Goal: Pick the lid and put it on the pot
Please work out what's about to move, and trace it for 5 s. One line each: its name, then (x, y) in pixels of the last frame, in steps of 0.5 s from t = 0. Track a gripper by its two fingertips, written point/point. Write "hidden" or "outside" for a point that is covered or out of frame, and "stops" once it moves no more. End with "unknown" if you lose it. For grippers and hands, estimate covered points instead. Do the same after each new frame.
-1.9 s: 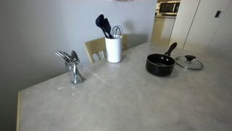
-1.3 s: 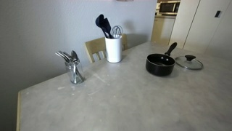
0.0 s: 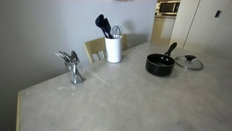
glass lid with black knob: (189, 63) (189, 63) (189, 63) (189, 63) (189, 63) (189, 63) (189, 63) (189, 62) (189, 63) (189, 64) (192, 59)
gripper: outside outside (228, 27)/outside (215, 37)/(221, 41) (211, 39)/(217, 43) (202, 46)/(208, 52) (194, 50)/(198, 55) (191, 55)/(195, 60) (190, 58)/(192, 63) (188, 60)/(189, 62) (192, 56)/(193, 59)

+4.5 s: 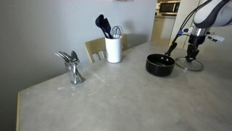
glass lid with black knob: (189, 64) (192, 60) (194, 48) (191, 42) (186, 44) (184, 45) (185, 44) (177, 44) (166, 44) (164, 45) (163, 47)
gripper: (188, 60)/(190, 62) (191, 57)/(193, 59) (193, 43)/(195, 46) (190, 37)/(192, 40) (184, 40)/(186, 42) (183, 41)/(185, 44) (185, 41)/(187, 43) (180, 41)/(182, 43) (165, 40)/(168, 43) (160, 42)/(164, 44) (161, 42)/(165, 44)

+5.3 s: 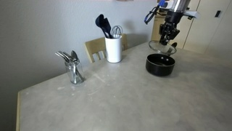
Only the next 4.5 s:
glass lid with black knob: (162, 47) (163, 50) (162, 57) (160, 57) (159, 58) (160, 58) stops
gripper: (161, 43)/(165, 45) (161, 46)/(165, 48) (160, 53)/(164, 55) (157, 52)/(162, 55) (156, 54)/(161, 56) (157, 54)/(161, 56) (159, 55)/(164, 57) (160, 52)/(170, 56) (163, 41)/(176, 45) unknown

